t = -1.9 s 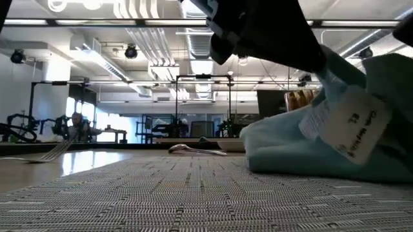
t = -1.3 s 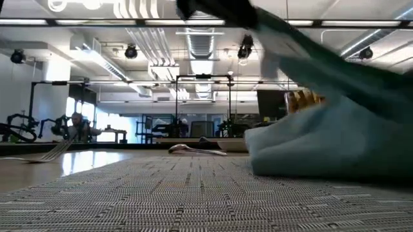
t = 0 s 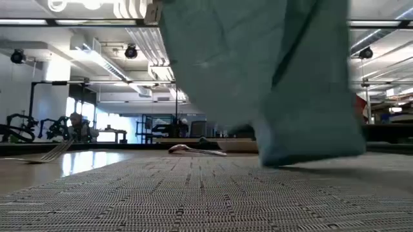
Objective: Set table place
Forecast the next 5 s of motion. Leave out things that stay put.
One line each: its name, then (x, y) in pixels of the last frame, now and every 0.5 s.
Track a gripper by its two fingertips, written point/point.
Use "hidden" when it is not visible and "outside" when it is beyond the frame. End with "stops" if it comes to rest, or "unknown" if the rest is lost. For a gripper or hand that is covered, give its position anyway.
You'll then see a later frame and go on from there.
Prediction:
light teal cloth napkin: (268, 74) (268, 79) (327, 99) (365, 116) (369, 132) (368, 146) (367, 145) (342, 134) (304, 120) (276, 141) (258, 158)
left gripper: outside outside outside (176, 46)/(180, 42) (238, 92)/(243, 87) (306, 143)/(313, 138) (309, 148)/(316, 145) (286, 94)/(291, 92) (188, 60)/(194, 58) (87, 108)/(98, 108) (55, 119)/(83, 127)

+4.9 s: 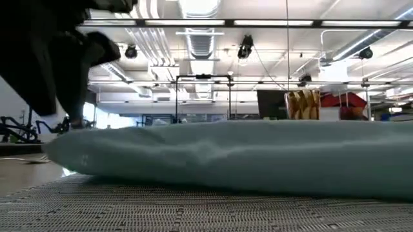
left gripper: (48, 116)/(76, 125) (86, 131)/(112, 134) (123, 145)/(148, 143) (127, 154)/(150, 150) (128, 157)/(150, 152) (136, 155)/(154, 151) (142, 154)/(157, 151) (142, 154)/(155, 151) (141, 155)/(153, 152) (141, 156)/(151, 153) (144, 131)/(152, 128)

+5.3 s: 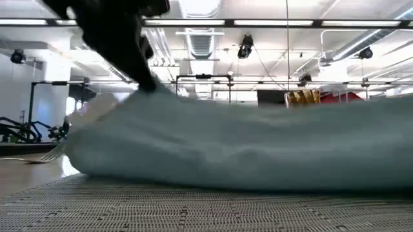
light teal cloth napkin: (252, 143) (281, 95) (258, 115) (245, 132) (243, 132) (241, 130) (273, 98) (271, 82) (260, 71) (245, 69) (239, 73)
left gripper: (148, 92)/(155, 88) (143, 23)/(149, 19) (132, 26)/(138, 23) (136, 48)/(142, 44) (138, 45)/(144, 41) (139, 43)/(145, 39) (131, 9)/(137, 8) outside outside outside outside

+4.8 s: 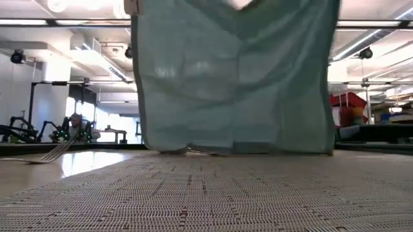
light teal cloth napkin: (234, 75) (234, 85) (189, 149) (198, 173) (203, 174) (203, 174) (203, 174) (203, 174) (203, 174) (204, 175) (206, 177)
left gripper: outside outside (0, 39)/(0, 33) (22, 79)/(24, 73) (128, 71)/(136, 68) (125, 93)/(132, 90) (131, 102)/(137, 99) (137, 127)/(142, 125) (138, 148)/(145, 146) (138, 154)/(145, 152) (139, 154)/(144, 152)
right gripper: outside outside outside outside outside outside outside (335, 133)/(345, 136) (331, 149)/(341, 151) (334, 153)/(342, 155) (333, 151)/(339, 153)

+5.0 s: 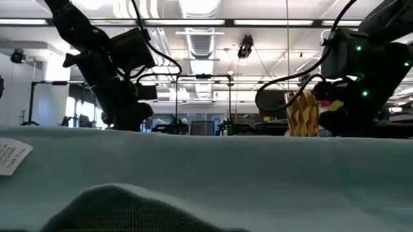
light teal cloth napkin: (206, 177) (217, 183) (219, 185) (219, 185) (219, 186) (219, 186) (219, 186) (218, 188) (216, 190) (227, 177) (224, 180)
left gripper: (139, 154)/(144, 152) (141, 138)/(149, 138) (140, 114)/(149, 115) (139, 80)/(147, 79) (117, 23)/(151, 16) outside outside outside outside outside outside
right gripper: (333, 151)/(339, 153) (325, 137)/(332, 138) (325, 119)/(332, 121) (326, 90)/(332, 93) (346, 35)/(363, 61) outside outside outside outside outside outside

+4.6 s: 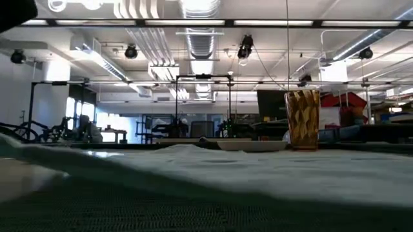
light teal cloth napkin: (229, 174) (222, 182) (216, 189) (212, 172) (211, 138) (210, 104) (208, 100) (216, 128) (224, 145) (226, 148) (226, 150)
left gripper: outside outside outside outside outside outside outside (84, 99)/(91, 95) (96, 107)/(103, 103) (108, 118)/(114, 114) (109, 123)/(115, 119)
right gripper: outside outside outside outside outside outside outside (403, 82)/(408, 88) (389, 101)/(394, 105) (374, 120)/(380, 124) (371, 123)/(377, 127)

